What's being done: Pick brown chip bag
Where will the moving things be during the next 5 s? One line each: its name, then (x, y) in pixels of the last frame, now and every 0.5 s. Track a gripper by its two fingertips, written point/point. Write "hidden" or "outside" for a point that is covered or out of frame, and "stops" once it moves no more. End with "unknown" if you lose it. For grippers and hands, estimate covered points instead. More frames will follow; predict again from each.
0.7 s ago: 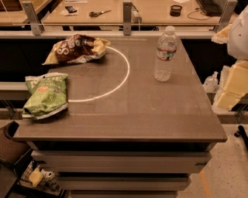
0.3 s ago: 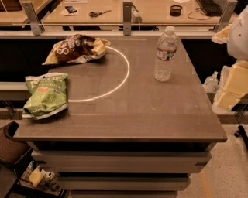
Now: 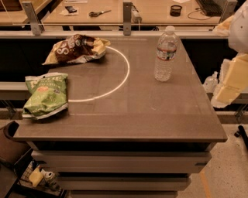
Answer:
robot gripper with yellow fingers: (220, 105)/(215, 101) (197, 84)/(193, 81) (174, 70)/(170, 67) (150, 59)/(147, 56) (139, 55)/(137, 52) (132, 53)/(131, 50) (119, 50)/(118, 47) (105, 50)/(105, 45) (98, 54)/(98, 48) (93, 57)/(95, 50) (91, 60)/(93, 52)

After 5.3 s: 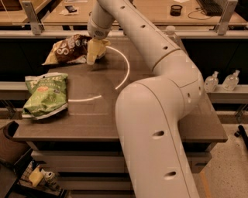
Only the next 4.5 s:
brown chip bag: (76, 50) (76, 49) (75, 49) (74, 48) (74, 48) (74, 47) (75, 45) (75, 38) (74, 28) (74, 21)
robot gripper with yellow fingers: (90, 63)/(93, 54) (90, 60)/(92, 54) (90, 57)/(91, 53) (89, 56)/(90, 54) (88, 55)/(90, 53) (89, 54)/(90, 52) (90, 49)/(91, 47) (89, 41)/(91, 38) (88, 30)/(90, 28) (88, 24)/(90, 22)

